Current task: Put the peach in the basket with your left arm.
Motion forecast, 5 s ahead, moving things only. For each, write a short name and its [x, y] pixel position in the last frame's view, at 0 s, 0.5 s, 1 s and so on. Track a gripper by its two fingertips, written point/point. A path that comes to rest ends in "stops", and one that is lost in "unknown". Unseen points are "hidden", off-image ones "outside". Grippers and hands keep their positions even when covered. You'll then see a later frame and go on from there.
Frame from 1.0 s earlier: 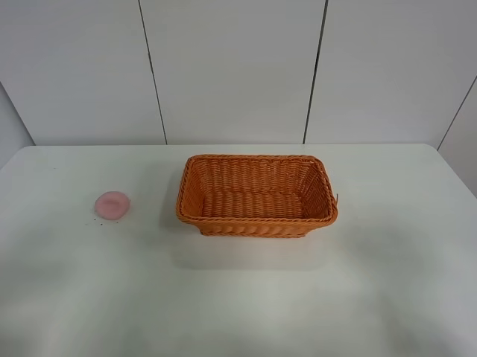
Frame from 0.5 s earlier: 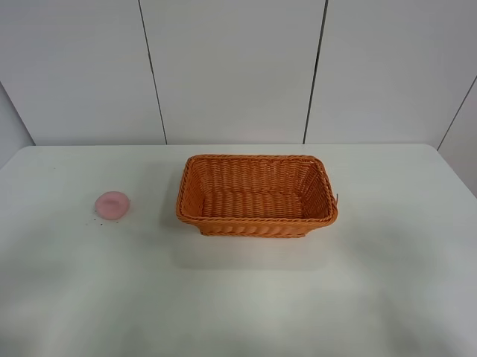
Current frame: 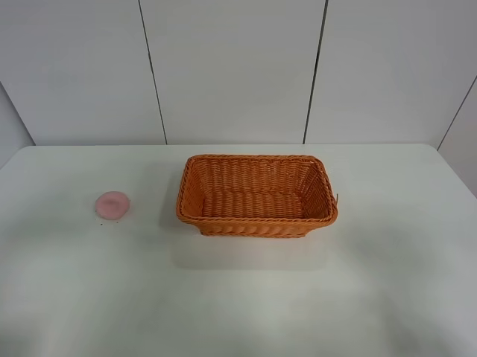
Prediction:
pink peach: [113, 205] [113, 205] [113, 205] [110, 206] [106, 203] [86, 152] [113, 132] [188, 162] [239, 188] [248, 195] [253, 208]
black gripper: outside [3, 167]/[46, 167] [73, 169]/[108, 170] [95, 198]/[128, 201] [96, 198]/[111, 204] [75, 146]/[88, 153] [100, 126]/[115, 134] [177, 155]/[189, 164] [229, 182]/[240, 190] [239, 188]/[254, 197] [228, 172]/[263, 186]

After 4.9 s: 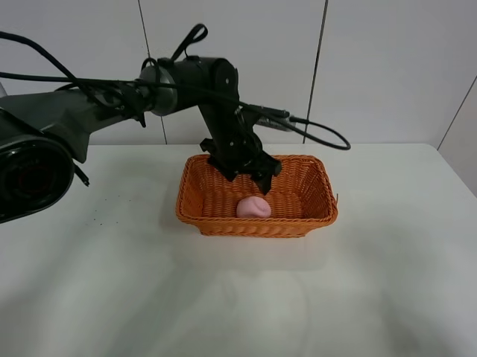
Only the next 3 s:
black gripper: [230, 181]/[265, 194] [215, 129]/[252, 144] [118, 130]/[154, 136] [79, 130]/[117, 131] [34, 125]/[81, 123] outside outside

